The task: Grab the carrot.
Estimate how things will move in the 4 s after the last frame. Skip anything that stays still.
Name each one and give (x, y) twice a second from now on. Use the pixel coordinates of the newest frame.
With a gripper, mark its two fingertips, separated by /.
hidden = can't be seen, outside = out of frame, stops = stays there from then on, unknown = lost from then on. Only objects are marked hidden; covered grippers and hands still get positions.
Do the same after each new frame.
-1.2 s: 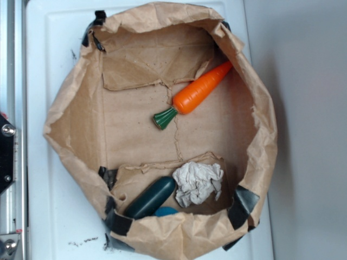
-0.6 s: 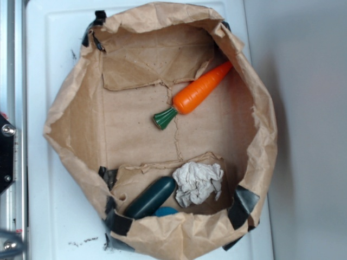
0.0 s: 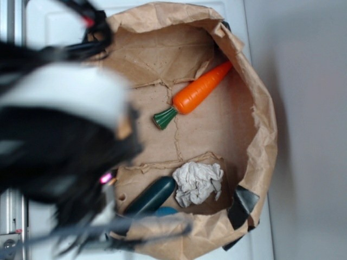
robot's right gripper: (89, 113)/(97, 193) (82, 80)/(87, 165) (80, 80)/(84, 167) (106, 82)/(115, 162) (129, 87)/(142, 153) (157, 105)/(169, 159) (171, 106)/(187, 154) (172, 103)/(198, 144) (173, 106)/(194, 140)

